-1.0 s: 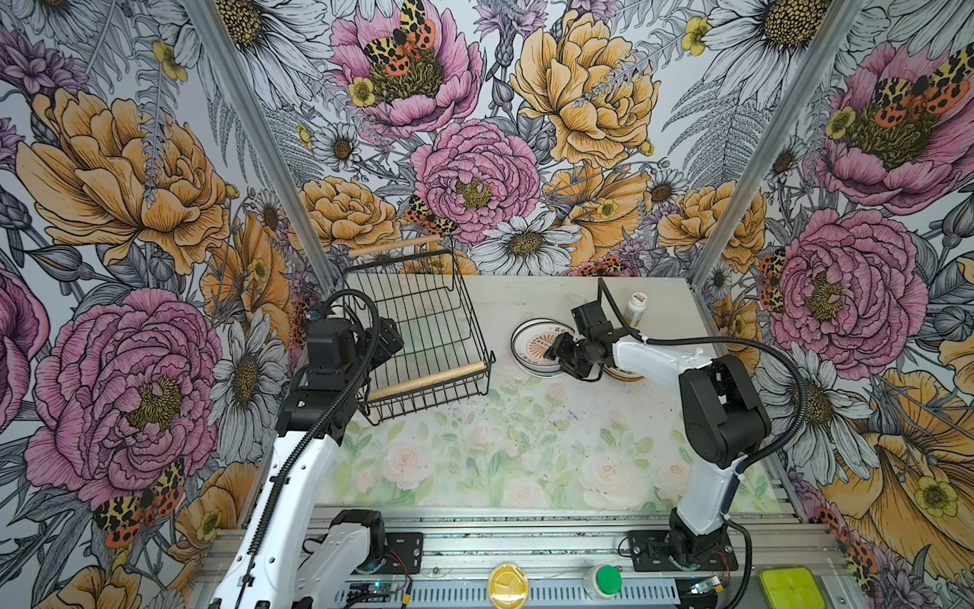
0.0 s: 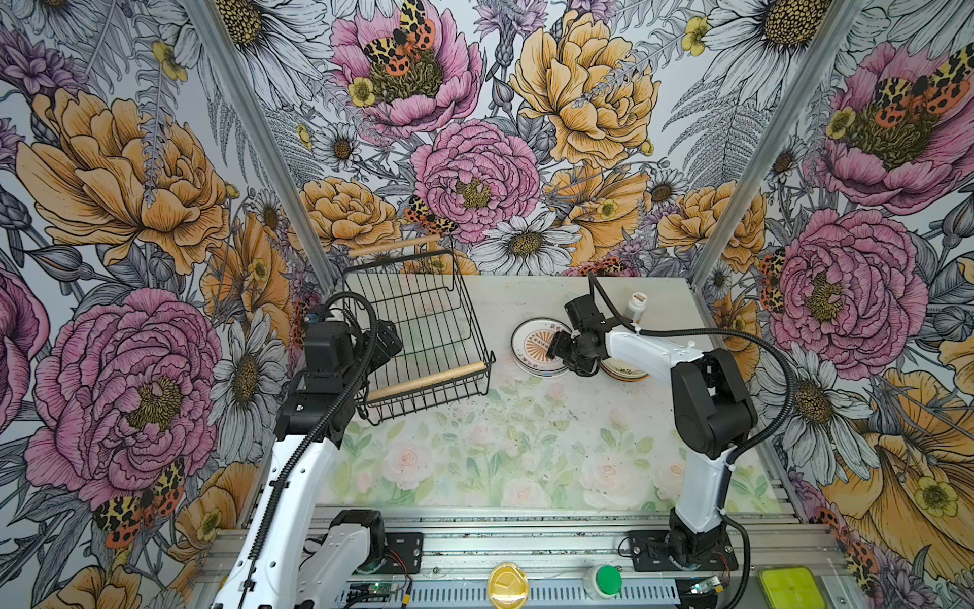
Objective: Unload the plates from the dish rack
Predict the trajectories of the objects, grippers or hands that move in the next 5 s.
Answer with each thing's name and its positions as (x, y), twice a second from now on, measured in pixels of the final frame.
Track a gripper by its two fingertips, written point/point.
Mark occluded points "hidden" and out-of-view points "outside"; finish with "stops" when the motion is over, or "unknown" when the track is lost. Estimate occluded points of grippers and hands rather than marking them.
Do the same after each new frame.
black wire dish rack: (417, 332) (417, 332) (417, 332) (417, 330) (417, 327) (417, 324) (420, 320) (425, 309) (425, 317) stops
left gripper: (379, 350)/(364, 355) (379, 350)/(364, 355) (373, 346)/(358, 350) (366, 339)/(346, 346) (364, 336)/(342, 351) (364, 333)/(343, 354) (369, 331)/(348, 350) (394, 318)/(370, 327) (380, 326)/(358, 336) (338, 347)/(318, 352) (350, 349)/(329, 355)
right gripper: (546, 355)/(552, 344) (546, 355)/(551, 344) (575, 318)/(581, 300) (615, 329)/(632, 318) (628, 345)/(672, 347) (630, 350)/(677, 354) (631, 357)/(678, 358) stops

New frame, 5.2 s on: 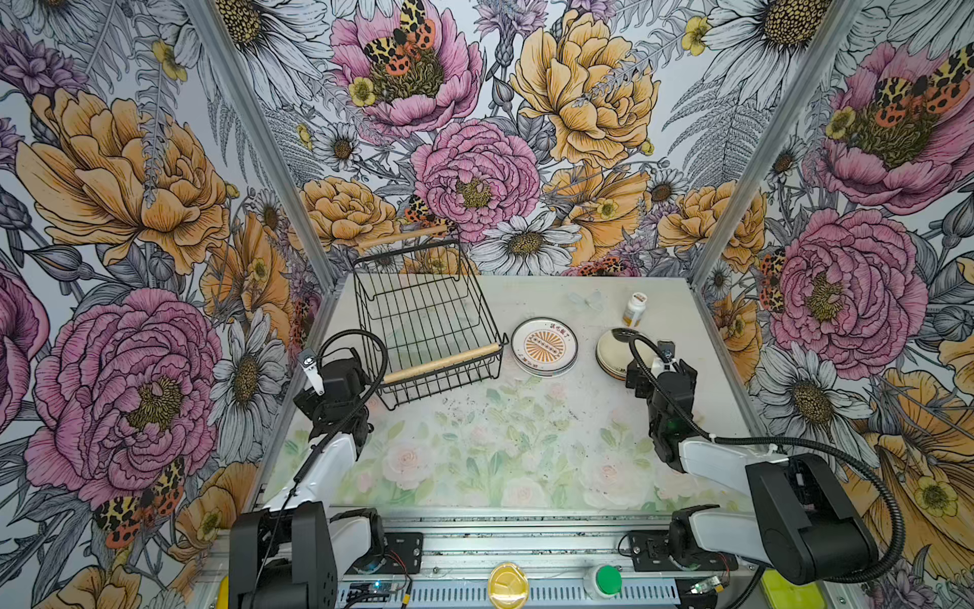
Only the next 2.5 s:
left gripper: (355, 350)/(333, 356) (369, 357)/(347, 366) (377, 358)/(354, 368) (383, 356)/(360, 368) (383, 356)/(361, 368) (391, 359)/(368, 371)

